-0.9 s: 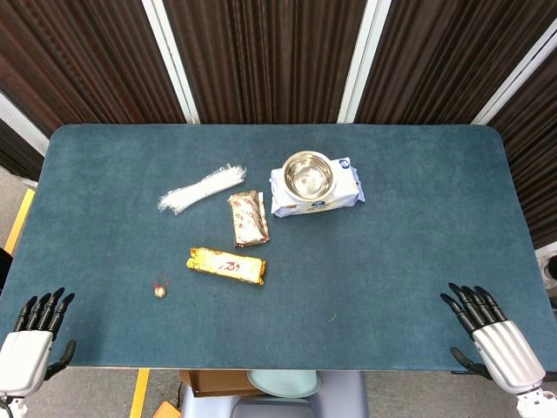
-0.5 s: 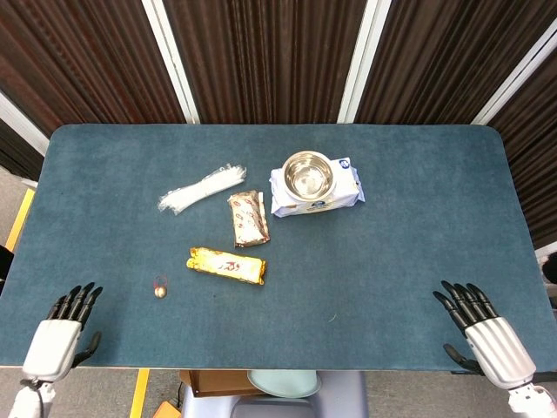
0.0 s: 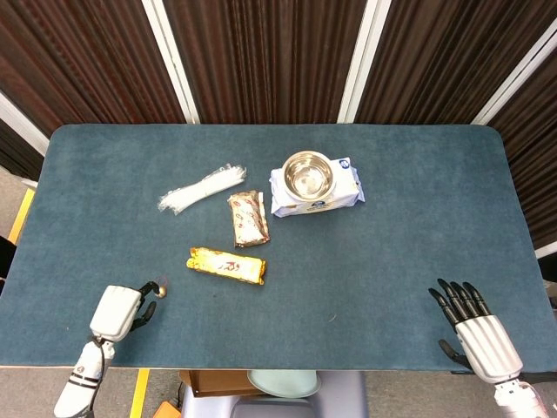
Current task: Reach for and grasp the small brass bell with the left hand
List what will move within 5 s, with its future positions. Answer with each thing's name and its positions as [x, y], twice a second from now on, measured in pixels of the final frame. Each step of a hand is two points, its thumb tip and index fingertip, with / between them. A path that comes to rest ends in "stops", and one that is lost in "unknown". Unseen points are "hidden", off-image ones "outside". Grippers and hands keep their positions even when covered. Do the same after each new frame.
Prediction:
small brass bell: [160, 291] [161, 291] [161, 291] [161, 291] [161, 291] [161, 291] [161, 291] [154, 283] [151, 281] [155, 287] [158, 292]
left robot hand: [154, 302]/[158, 291] [158, 293]/[160, 285] [158, 291]/[160, 285] [158, 291]/[159, 285] [158, 292]/[159, 286] [158, 292]/[159, 287] [158, 292]/[159, 287] [151, 284]/[151, 280] [148, 282]/[148, 278] [151, 287]/[152, 283] [155, 293]/[157, 283]

